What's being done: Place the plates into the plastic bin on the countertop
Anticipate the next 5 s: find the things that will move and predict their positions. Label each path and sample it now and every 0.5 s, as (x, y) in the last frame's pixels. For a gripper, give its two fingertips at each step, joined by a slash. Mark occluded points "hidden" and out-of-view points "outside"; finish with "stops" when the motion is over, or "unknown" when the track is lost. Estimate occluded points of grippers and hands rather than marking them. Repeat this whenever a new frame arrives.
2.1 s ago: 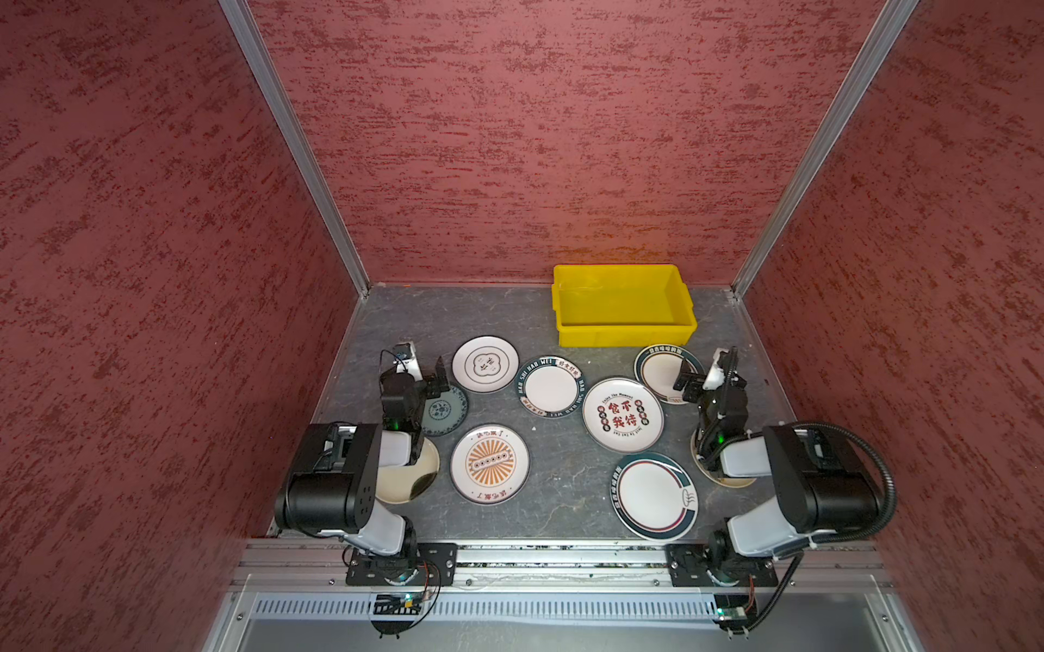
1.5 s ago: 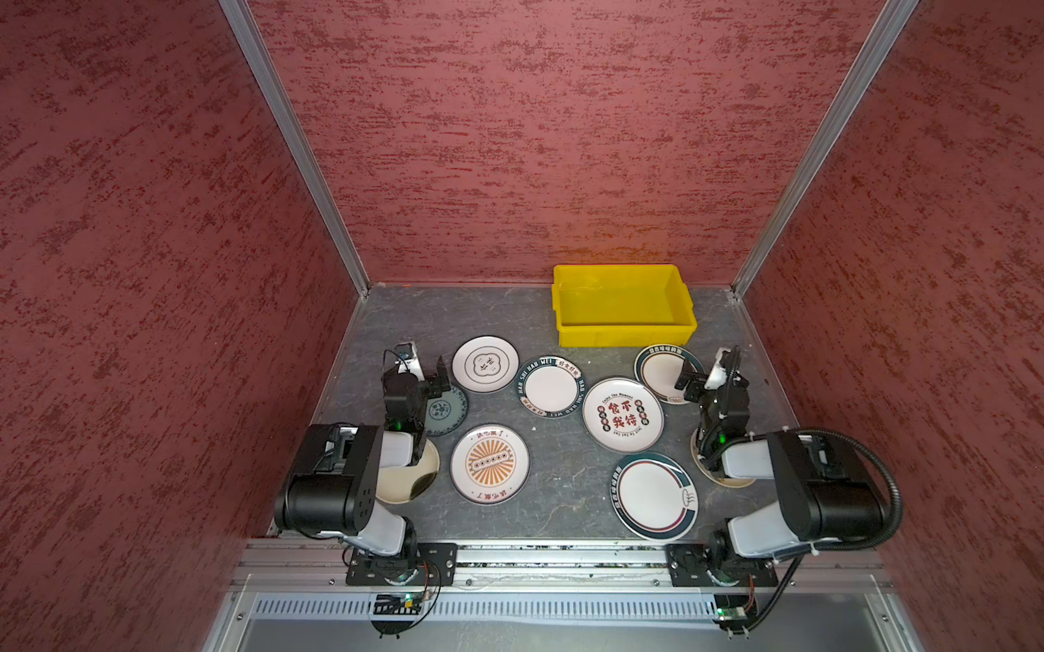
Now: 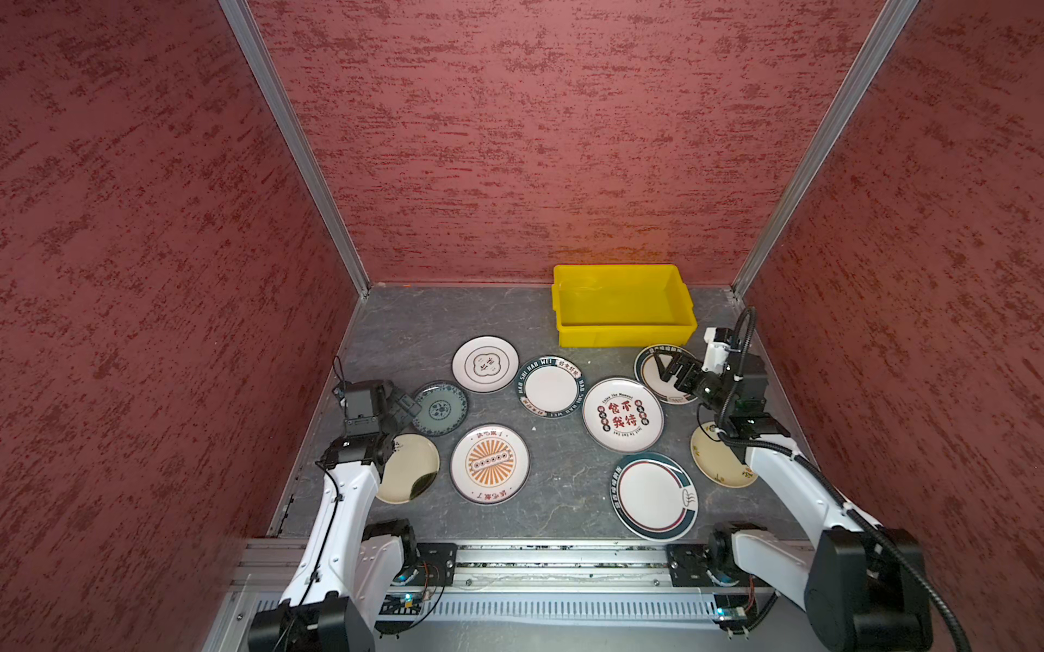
teal patterned plate: (439, 407) (439, 407) (439, 407) (439, 407) (439, 407) (440, 407) (447, 407) (453, 405) (457, 402) (459, 395) (471, 384)
robot's left gripper: (377, 430)/(408, 399) (392, 417)/(408, 395) (395, 419)/(408, 400) (397, 419)/(409, 400) (405, 415)/(415, 396) (409, 413)/(418, 399) (416, 412)/(422, 403) (429, 410)/(433, 405) (433, 408)/(435, 406) (431, 406)/(432, 405) (439, 393)/(440, 392)
robot's right gripper: (654, 352)/(682, 362) (650, 347)/(673, 352) (650, 345)/(671, 349) (650, 343)/(670, 348) (650, 343)/(670, 348) (649, 344)/(669, 350) (649, 344)/(669, 351) (649, 349)/(670, 357) (649, 351)/(670, 360) (648, 357)/(668, 366) (631, 362)/(650, 371)

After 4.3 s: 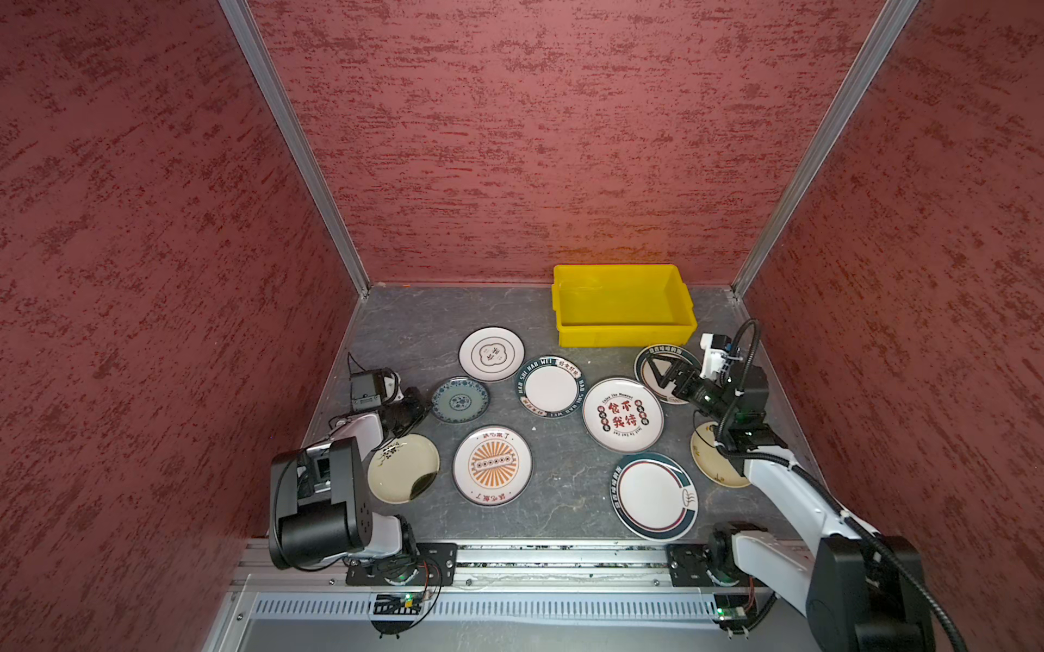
teal patterned plate: (460, 399) (458, 390) (489, 375) (537, 365) (562, 362) (566, 358) (583, 320) (597, 299) (598, 303) (592, 307) (587, 310)
robot's left gripper: (432, 406)/(433, 405) (430, 399)/(431, 398) (460, 381)/(461, 380) (508, 362)/(509, 362) (532, 362)/(533, 362) (537, 360)/(542, 357) (509, 352)/(535, 343) (490, 358)/(517, 349) (472, 358)/(500, 349) (463, 366)/(491, 354) (461, 370)/(490, 358)
robot's right gripper: (648, 356)/(669, 366) (644, 357)/(664, 366) (610, 365)/(625, 370) (589, 363)/(597, 366) (583, 366)/(589, 368) (587, 363)/(588, 363) (592, 324)/(593, 325) (621, 292)/(623, 292) (616, 301)/(617, 301) (609, 304)/(610, 305) (597, 308)/(604, 309)

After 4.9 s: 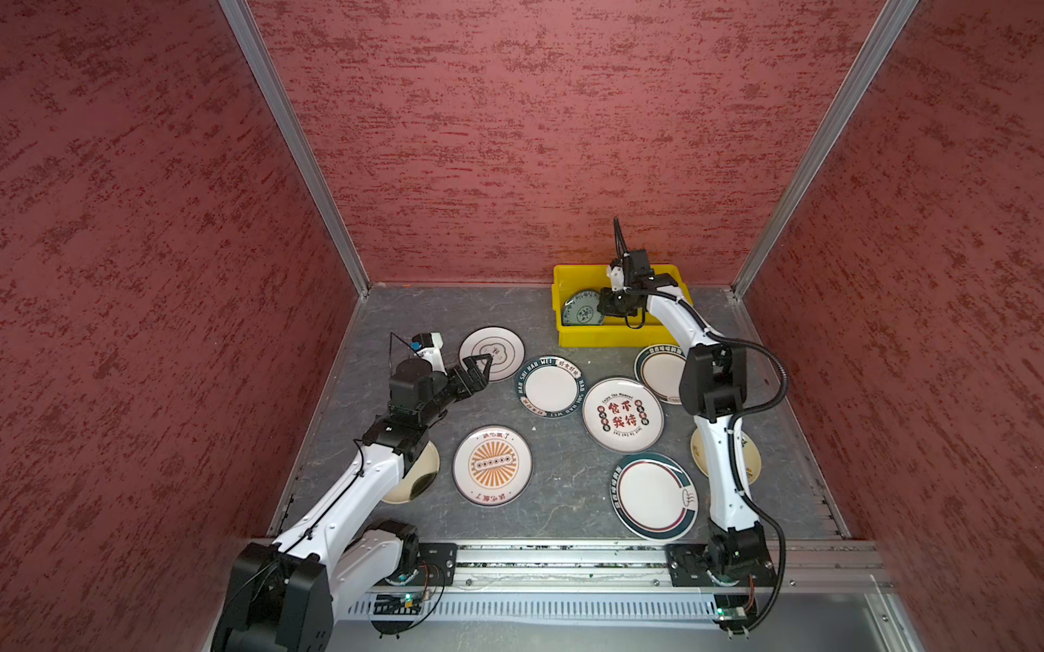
white plate with thin black rings: (491, 354) (491, 354) (491, 354) (491, 354) (491, 354) (491, 354) (492, 353) (493, 351) (499, 348) (508, 344) (517, 340)
robot's left gripper: (462, 369)/(490, 357) (459, 373)/(488, 360) (444, 383)/(472, 365) (447, 388)/(471, 366) (456, 386)/(477, 361) (460, 383)/(478, 359) (467, 372)/(476, 358) (471, 368)/(474, 363) (472, 366)/(473, 365) (468, 357)/(468, 356) (485, 353)/(486, 352)
robot's right gripper: (600, 308)/(604, 308) (588, 306)/(610, 309) (600, 293)/(629, 298) (610, 289)/(634, 296) (620, 323)/(636, 326) (618, 348)/(635, 354) (621, 349)/(638, 357) (621, 349)/(638, 358) (619, 351)/(637, 361) (617, 352)/(634, 362) (606, 353)/(622, 361)

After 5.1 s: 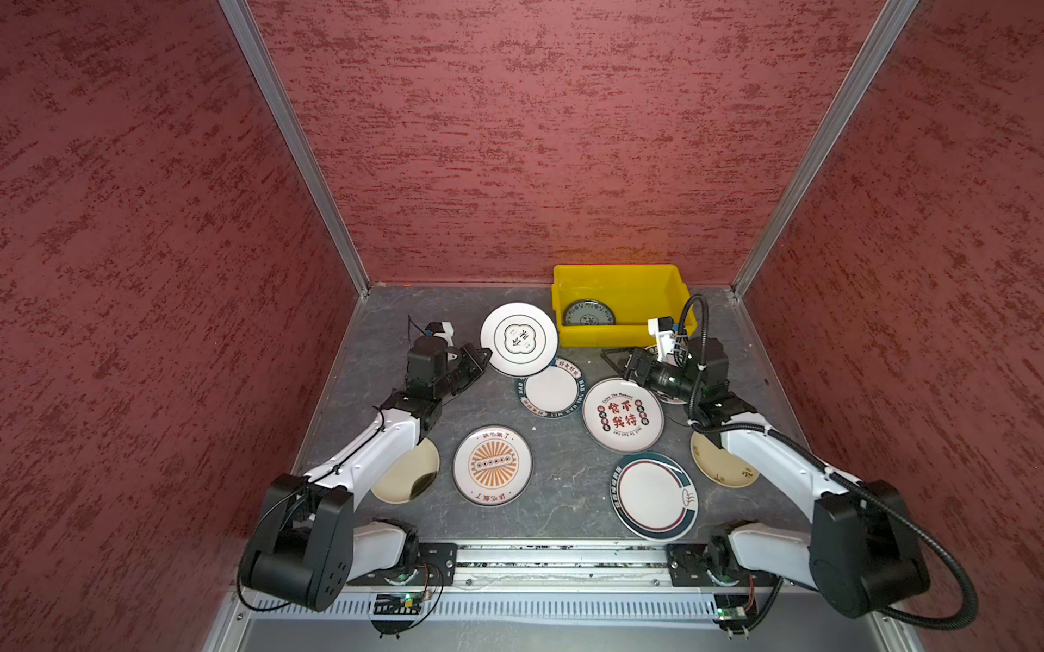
white plate with thin black rings: (519, 339) (555, 355) (563, 357) (561, 353) (569, 351) (602, 317) (607, 286) (596, 291) (589, 302) stops
robot's left gripper: (490, 353)/(490, 352) (524, 365)/(525, 365) (531, 368)/(532, 367) (525, 371)/(535, 364) (506, 369)/(531, 354) (496, 372)/(521, 358) (489, 374)/(518, 362) (483, 376)/(513, 364) stops
robot's right gripper: (601, 354)/(616, 362) (579, 364)/(593, 371) (581, 361)/(590, 366) (586, 363)/(587, 363) (593, 360)/(594, 361) (626, 326)/(627, 326) (633, 287)/(634, 287) (619, 288)/(620, 288) (610, 299)/(612, 299) (606, 298)/(613, 300) (601, 298)/(616, 301)

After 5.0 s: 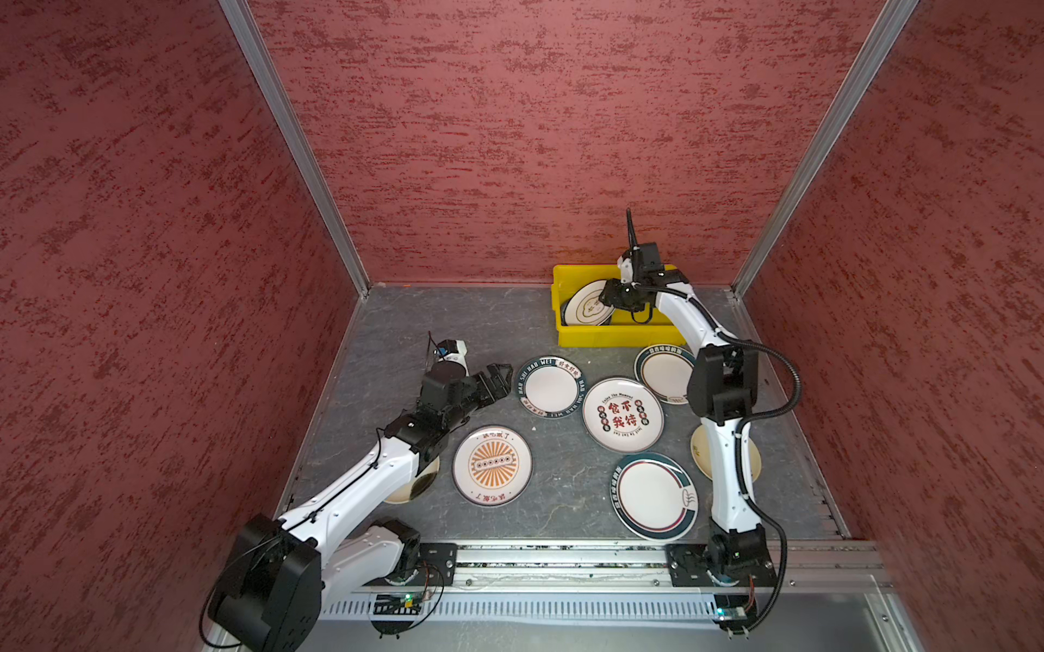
cream plate with dark patch: (403, 468) (403, 468) (403, 468) (403, 468) (403, 468) (403, 468) (403, 468) (406, 461) (415, 442) (425, 412) (435, 386)
robot's left gripper: (480, 381)/(511, 368) (480, 382)/(511, 369) (443, 388)/(475, 369) (406, 434)/(436, 403) (405, 467)/(439, 434) (414, 484)/(444, 448) (417, 466)/(441, 429) (419, 446)/(442, 413) (424, 424)/(448, 393) (436, 393)/(459, 365) (457, 368)/(480, 343)
robot's right gripper: (601, 298)/(616, 301) (595, 296)/(625, 302) (615, 285)/(651, 287) (613, 303)/(643, 310) (604, 331)/(626, 340) (607, 333)/(631, 339) (613, 334)/(639, 338) (618, 338)/(646, 341) (621, 340)/(650, 345) (623, 344)/(652, 349) (624, 353)/(655, 359)

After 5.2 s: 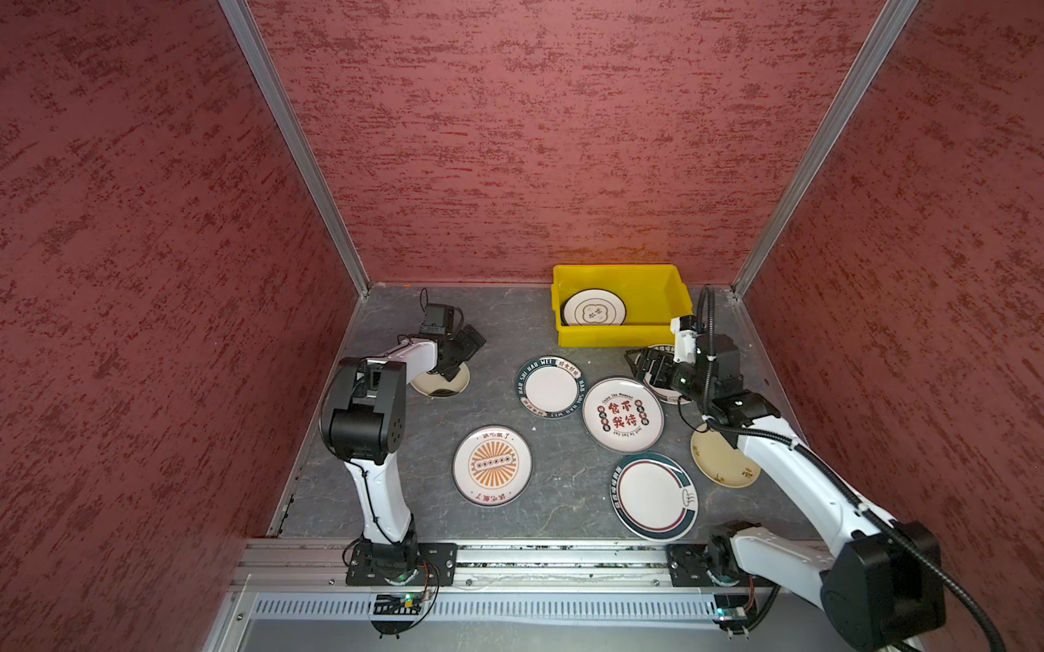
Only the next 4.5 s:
cream plate with dark patch: (439, 377) (439, 377) (439, 377) (439, 377) (440, 376) (443, 374) (447, 373) (456, 368) (485, 356) (532, 347)
robot's left gripper: (459, 366)/(482, 341) (449, 363)/(474, 338) (412, 407)/(435, 375) (421, 408)/(431, 389) (423, 405)/(430, 391) (429, 396)/(431, 391) (433, 395)/(434, 394) (435, 391)/(436, 389) (463, 373)/(464, 372) (511, 360)/(511, 359)
robot's right gripper: (625, 354)/(656, 361) (625, 358)/(657, 363) (614, 363)/(640, 365) (611, 361)/(633, 364) (613, 359)/(637, 362) (614, 359)/(638, 363) (615, 358)/(638, 365) (616, 358)/(639, 367) (615, 353)/(636, 363) (611, 354)/(626, 363)

